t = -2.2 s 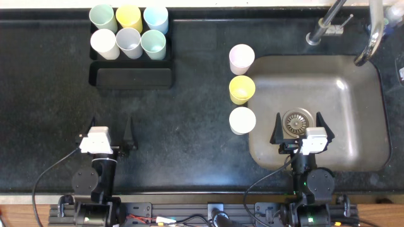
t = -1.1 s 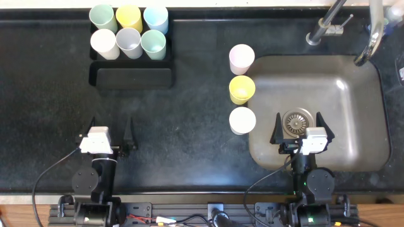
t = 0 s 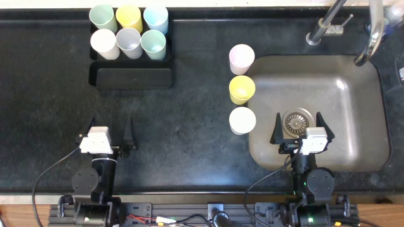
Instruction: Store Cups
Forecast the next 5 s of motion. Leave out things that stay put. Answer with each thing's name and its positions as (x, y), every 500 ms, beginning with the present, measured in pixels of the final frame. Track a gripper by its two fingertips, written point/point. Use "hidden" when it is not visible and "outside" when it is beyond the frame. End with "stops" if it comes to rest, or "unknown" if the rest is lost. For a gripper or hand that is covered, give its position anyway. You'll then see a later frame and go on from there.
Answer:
pink cup: (242, 59) (242, 59) (242, 59) (242, 59) (242, 59) (242, 59) (242, 59) (231, 45) (171, 47) (83, 67) (91, 67)
left gripper: (94, 117)/(131, 116) (94, 117)/(131, 116) (112, 75)/(146, 69) (145, 40)/(175, 32) (208, 55)/(236, 53) (215, 58)/(237, 57) (225, 59)/(234, 58) (218, 45)/(221, 44) (159, 51)/(162, 49) (73, 74)/(76, 71) (82, 73)/(85, 71)

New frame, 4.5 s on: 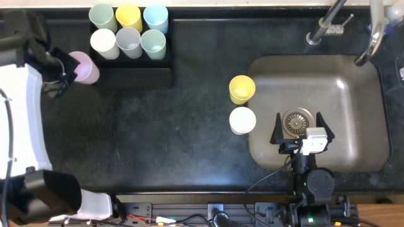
pink cup: (83, 67) (91, 67) (99, 67) (102, 68) (101, 69) (101, 69) (101, 69) (101, 69) hidden hidden hidden
yellow cup: (242, 90) (242, 90) (242, 90) (242, 90) (242, 90) (242, 90) (242, 90) (242, 90) (211, 83) (173, 75) (135, 67)
left gripper: (73, 74)/(76, 71) (82, 73)/(85, 71) (90, 73)/(94, 71) (92, 74)/(97, 70) (84, 74)/(103, 60) (187, 91)/(214, 88) (215, 94)/(242, 94) (223, 92)/(238, 92) (197, 86)/(206, 85) (161, 79)/(167, 77) (125, 72)/(128, 70)

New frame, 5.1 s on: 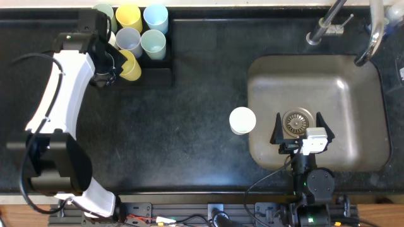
left gripper: (117, 71)/(121, 68) (113, 76)/(125, 67) (109, 82)/(129, 66) (98, 92)/(124, 79) (84, 103)/(117, 95) (83, 109)/(119, 105) (89, 112)/(126, 111) (95, 114)/(133, 117) (98, 115)/(136, 119) stops
right gripper: (278, 113)/(319, 112) (278, 113)/(319, 112) (278, 113)/(319, 112) (278, 113)/(319, 112) (278, 113)/(319, 112) (278, 113)/(319, 112) (278, 113)/(319, 112) (278, 113)/(319, 112) (278, 113)/(319, 112) (275, 116)/(313, 111) (268, 117)/(298, 111)

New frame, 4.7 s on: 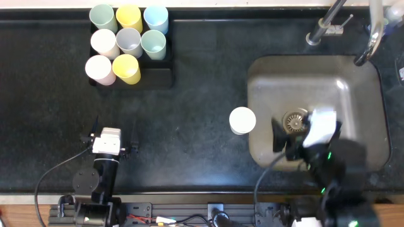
white cup: (242, 120) (242, 120) (242, 120) (238, 115) (213, 85) (191, 63) (176, 67) (160, 71) stops
right gripper: (273, 118)/(309, 111) (265, 117)/(290, 112) (257, 117)/(271, 112) (245, 110)/(250, 107) (222, 81)/(227, 78) (201, 58)/(204, 56) (184, 62)/(188, 59) (168, 66)/(171, 63) (168, 67)/(171, 64) (168, 69)/(173, 65) (161, 73)/(181, 58)

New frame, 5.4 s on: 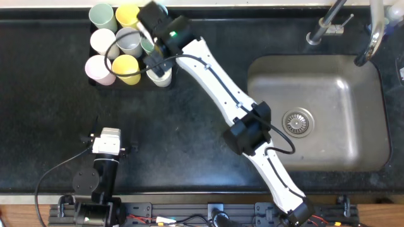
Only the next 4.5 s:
right gripper: (158, 69)/(181, 52) (228, 44)/(259, 35) (272, 44)/(308, 42) (277, 84)/(312, 84) (285, 106)/(320, 112) (293, 109)/(329, 117) stops

